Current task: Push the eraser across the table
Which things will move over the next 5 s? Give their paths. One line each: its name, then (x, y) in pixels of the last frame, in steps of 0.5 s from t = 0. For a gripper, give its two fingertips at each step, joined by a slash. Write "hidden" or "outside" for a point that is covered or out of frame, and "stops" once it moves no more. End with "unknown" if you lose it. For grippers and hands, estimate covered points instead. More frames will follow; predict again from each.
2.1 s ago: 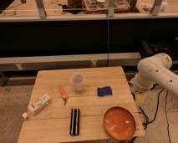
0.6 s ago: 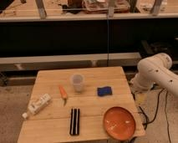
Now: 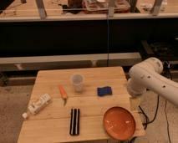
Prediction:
robot's right gripper: (132, 108)/(125, 87) (127, 110)/(119, 89) (123, 112)/(114, 91) (119, 113)/(110, 93) (115, 115)/(105, 95) (112, 117)/(101, 97) (110, 120)/(98, 100) (109, 121)/(96, 102) (108, 122)/(95, 103) (106, 123)/(93, 104) (103, 122)/(92, 107)

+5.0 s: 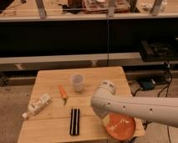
robot's right gripper: (103, 122)/(92, 107) (99, 120)/(92, 111) (96, 120)/(92, 116) (93, 121)/(92, 120) (92, 122)/(91, 121) (90, 123)/(89, 122) (88, 124)/(87, 123) (87, 124)/(86, 123) (85, 125)/(84, 124) (83, 125)/(82, 124) (81, 125)/(80, 124)

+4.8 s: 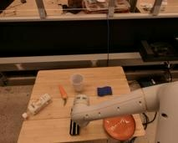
black eraser with white stripes: (75, 122) (74, 122) (73, 122) (72, 121) (71, 120) (69, 120) (68, 119) (68, 118) (67, 117) (66, 117) (65, 116)
robot's right gripper: (81, 124)/(80, 123) (80, 124)/(79, 123) (79, 124)/(78, 123) (77, 124)/(76, 123) (76, 123)/(75, 122) (74, 122)/(74, 121) (73, 122)/(72, 121) (72, 121)/(71, 120) (71, 120)/(70, 119) (71, 120)/(70, 119) (70, 119)/(69, 118)

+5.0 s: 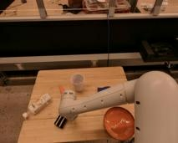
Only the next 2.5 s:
black eraser with white stripes: (65, 116) (65, 115) (64, 115) (63, 114) (61, 114) (61, 114)
robot's right gripper: (70, 119)/(69, 118) (70, 119)/(69, 118) (69, 118)/(68, 117) (67, 117)/(66, 117) (66, 117)/(65, 116) (64, 117)/(63, 116)

